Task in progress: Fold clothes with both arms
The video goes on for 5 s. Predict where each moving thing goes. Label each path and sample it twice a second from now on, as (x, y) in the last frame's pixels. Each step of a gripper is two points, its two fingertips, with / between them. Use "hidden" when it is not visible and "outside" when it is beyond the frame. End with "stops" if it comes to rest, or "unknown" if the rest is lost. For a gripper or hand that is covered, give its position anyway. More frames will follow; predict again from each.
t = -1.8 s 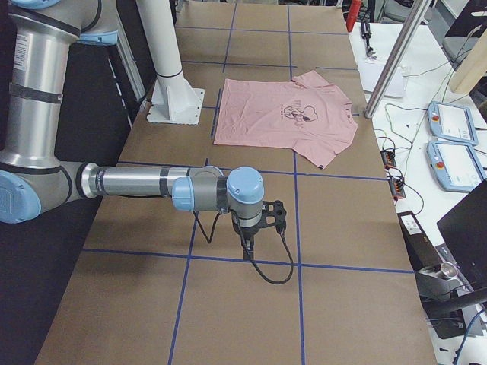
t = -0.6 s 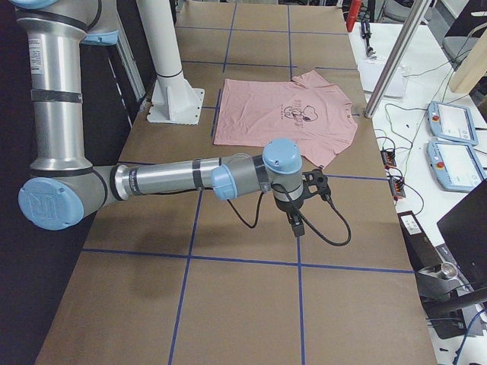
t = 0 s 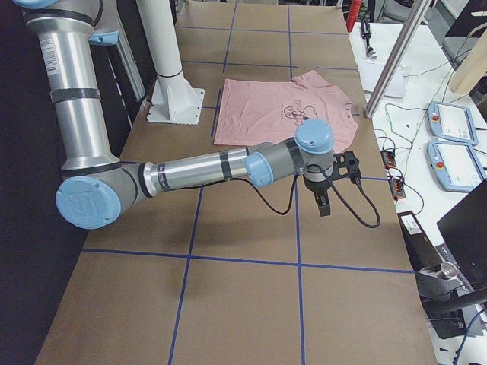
robot's left gripper: outside (300, 3)/(293, 8) (298, 14)/(294, 17) stops
robot's right gripper: (317, 186)/(324, 211) (328, 158)/(329, 179) (329, 154)/(329, 167) (328, 156)/(328, 166) (323, 161)/(323, 169) (324, 162)/(324, 169) (324, 164)/(324, 171) (324, 167)/(324, 168) (328, 149)/(328, 149) (320, 123)/(319, 124) (319, 119)/(319, 125)

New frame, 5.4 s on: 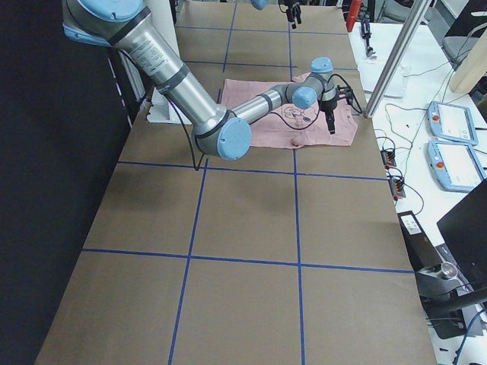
robot's left gripper: (299, 25)/(294, 30) (305, 49)/(304, 53) (312, 63)/(311, 67) (313, 68)/(313, 72) (313, 70)/(313, 74) (312, 73)/(312, 75) (313, 73)/(313, 73) (316, 74)/(316, 74) (313, 82)/(313, 84) (308, 73)/(307, 82) (286, 68)/(283, 75)
robot's right gripper: (330, 120)/(331, 133) (342, 144)/(350, 161) (340, 153)/(349, 171) (340, 153)/(348, 172) (339, 154)/(348, 172) (339, 154)/(348, 173) (339, 155)/(348, 173) (338, 155)/(347, 174) (338, 155)/(347, 174) (332, 145)/(338, 163) (288, 130)/(288, 148)

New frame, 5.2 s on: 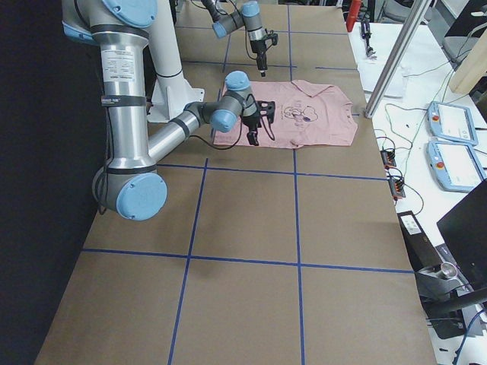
robot's left gripper: (266, 72)/(264, 78) (239, 73)/(238, 79) (229, 78)/(229, 82) (227, 80)/(227, 84) (227, 82)/(227, 82) (227, 82)/(227, 82) (229, 82)/(229, 82) (231, 82)/(231, 82) stops
robot's right gripper: (260, 128)/(258, 145) (233, 123)/(228, 139) (230, 122)/(225, 138) (230, 122)/(225, 138) (230, 123)/(225, 138) (230, 125)/(224, 140) (226, 133)/(220, 143) (225, 138)/(219, 146) (220, 139)/(214, 147) (216, 142)/(216, 143) (217, 137)/(217, 137)

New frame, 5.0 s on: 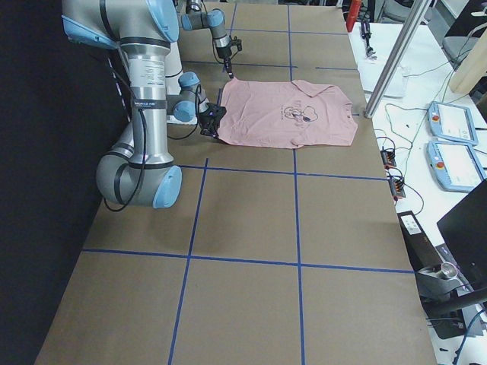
pink printed T-shirt: (286, 115) (274, 110) (264, 106) (274, 110) (282, 113) stops
robot's left gripper: (232, 79)/(232, 79) (222, 55)/(222, 55) (225, 38)/(225, 38) (263, 47)/(263, 47) (289, 57)/(289, 57) (300, 69)/(300, 70) (301, 76)/(301, 77) (298, 73)/(297, 77) (285, 65)/(282, 72) (263, 74)/(263, 77) (258, 79)/(257, 81)
robot's right gripper: (217, 138)/(217, 139) (209, 112)/(209, 112) (210, 93)/(210, 93) (245, 95)/(245, 95) (281, 112)/(280, 112) (304, 126)/(304, 127) (309, 139)/(309, 139) (310, 138)/(309, 144) (310, 136)/(310, 151) stops

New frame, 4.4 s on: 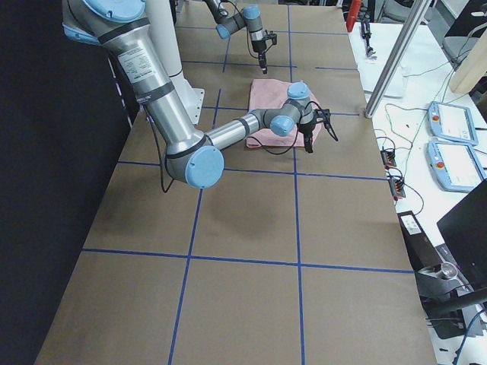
pink printed T-shirt: (283, 114) (283, 114) (283, 114) (284, 113) (285, 111) (286, 108) (290, 103) (299, 95) (306, 90) (308, 92) (310, 93)
robot's left gripper: (266, 71)/(265, 75) (258, 78)/(258, 81) (256, 80)/(255, 82) (253, 82)/(253, 84) (252, 84)/(252, 84) (261, 78)/(261, 78) (293, 67)/(293, 67) (323, 66)/(323, 66) (328, 61)/(328, 61) (328, 56)/(326, 63) (327, 53)/(324, 63)
robot's right gripper: (311, 137)/(311, 152) (311, 138)/(311, 153) (311, 139)/(311, 154) (311, 141)/(311, 156) (311, 141)/(311, 156) (311, 141)/(311, 156) (311, 141)/(311, 156) (312, 141)/(312, 156) (312, 131)/(311, 145) (312, 111)/(309, 122) (305, 107)/(303, 115)

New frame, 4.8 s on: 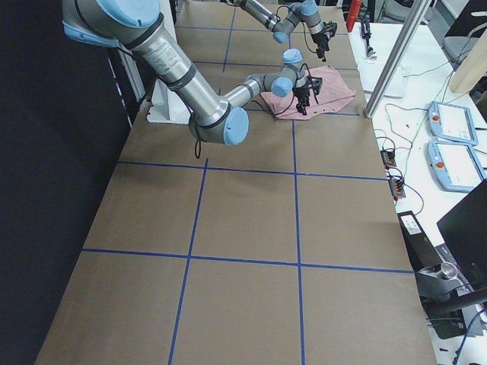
pink printed T-shirt: (310, 93) (310, 93) (310, 93) (309, 93) (306, 95) (298, 102) (292, 106) (288, 109) stops
robot's right gripper: (308, 107)/(305, 115) (302, 110)/(300, 117) (298, 115)/(297, 121) (297, 118)/(296, 119) (295, 117)/(295, 118) (275, 121)/(275, 122) (258, 123)/(258, 124) (253, 114)/(251, 123) (245, 114)/(245, 122) (244, 117)/(244, 120) (246, 118)/(246, 119)

